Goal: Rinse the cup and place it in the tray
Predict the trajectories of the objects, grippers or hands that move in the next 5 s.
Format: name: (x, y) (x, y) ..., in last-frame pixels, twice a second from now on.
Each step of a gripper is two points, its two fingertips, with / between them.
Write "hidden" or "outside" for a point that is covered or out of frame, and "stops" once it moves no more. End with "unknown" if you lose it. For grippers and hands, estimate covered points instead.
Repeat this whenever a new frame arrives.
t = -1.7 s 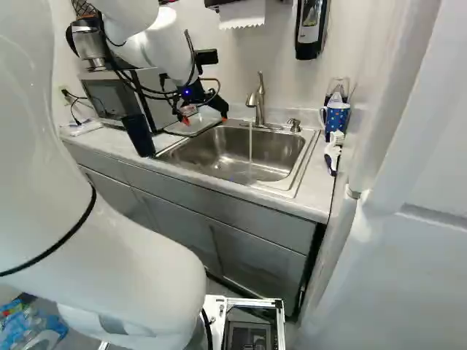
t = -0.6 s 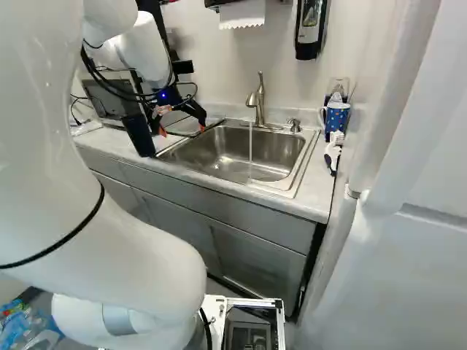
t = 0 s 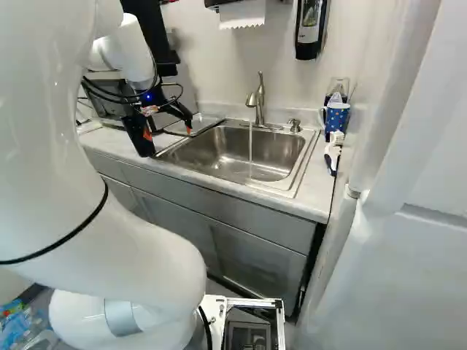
black gripper with orange tips: (151, 141)/(188, 133) (143, 143)/(181, 136) (135, 145)/(173, 138) (131, 148)/(168, 140) (129, 151)/(166, 142) (126, 151)/(163, 143) (125, 148)/(163, 141) (125, 142)/(162, 137) (125, 137)/(162, 132) (125, 131)/(161, 128) (126, 129)/(160, 126)

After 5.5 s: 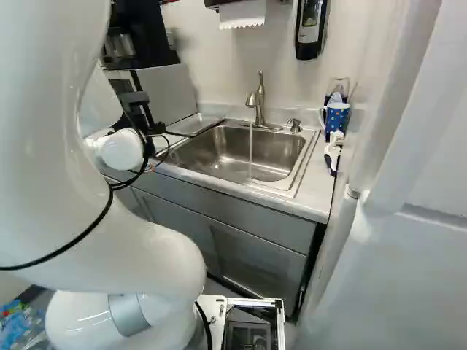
dark blue plastic cup: (139, 135) (139, 134) (141, 131) (147, 127) (154, 123) (161, 120) (173, 118) (185, 117) (198, 116) (210, 121) (222, 127)
black gripper with orange tips: (127, 130)/(160, 127) (132, 131)/(152, 128) (134, 127)/(153, 125) (140, 123)/(159, 121) (146, 120)/(165, 117) (152, 116)/(171, 114) (163, 115)/(183, 113) (175, 114)/(196, 112) (188, 114)/(209, 112) (199, 119)/(221, 117) (211, 124)/(233, 123)

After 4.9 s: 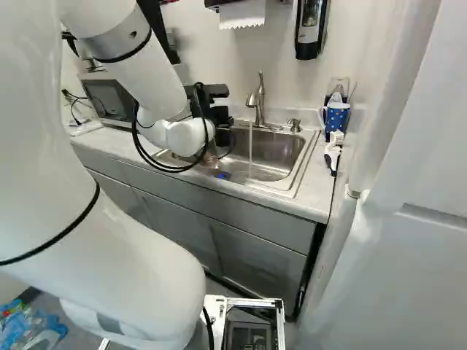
dark blue plastic cup: (220, 126) (230, 132) (238, 138) (247, 142) stops
black gripper with orange tips: (209, 123)/(231, 122) (218, 128)/(241, 128) (227, 135)/(249, 134) (235, 139)/(258, 139) stops

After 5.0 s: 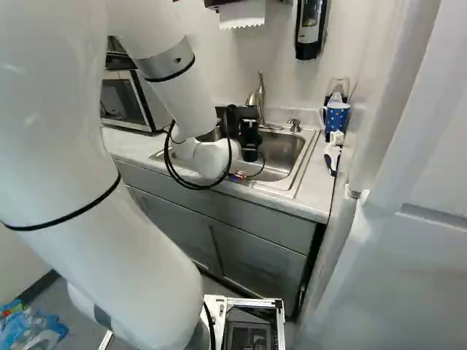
dark blue plastic cup: (249, 142) (249, 142) (249, 142) (248, 142) (242, 142) (232, 140) (223, 135) (215, 129) (208, 125) (204, 122) (202, 119)
black gripper with orange tips: (237, 139)/(260, 139) (237, 139)/(260, 139) (237, 139)/(260, 139) (236, 139)/(259, 139) (230, 139)/(253, 139) (220, 137)/(243, 137) (212, 132)/(234, 131) (204, 126)/(226, 125) (197, 122)/(219, 120) (193, 119)/(215, 116) (192, 116)/(214, 115)

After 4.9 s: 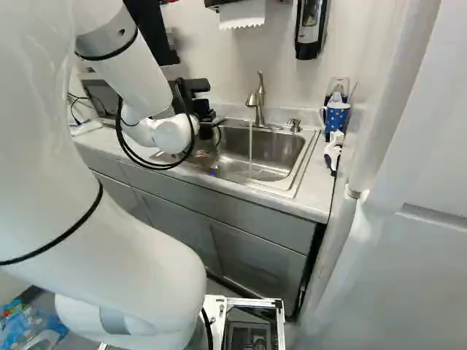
black gripper with orange tips: (192, 117)/(214, 114) (192, 114)/(213, 117) (193, 111)/(212, 119) (196, 109)/(210, 121) (198, 107)/(208, 123) (200, 105)/(206, 124) (203, 104)/(204, 125) (205, 104)/(202, 125) (207, 105)/(198, 124) stops

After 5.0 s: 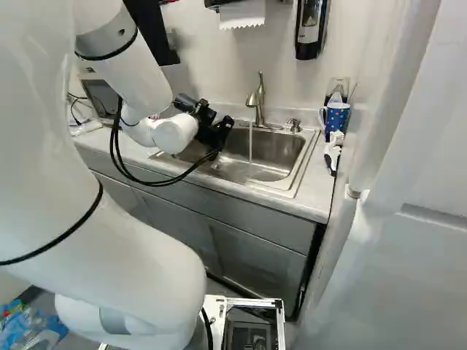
black gripper with orange tips: (209, 105)/(197, 122) (209, 105)/(197, 122) (206, 104)/(201, 125) (203, 104)/(203, 125) (201, 105)/(205, 124) (199, 106)/(208, 123) (196, 108)/(210, 122) (194, 110)/(212, 120) (192, 113)/(213, 117) stops

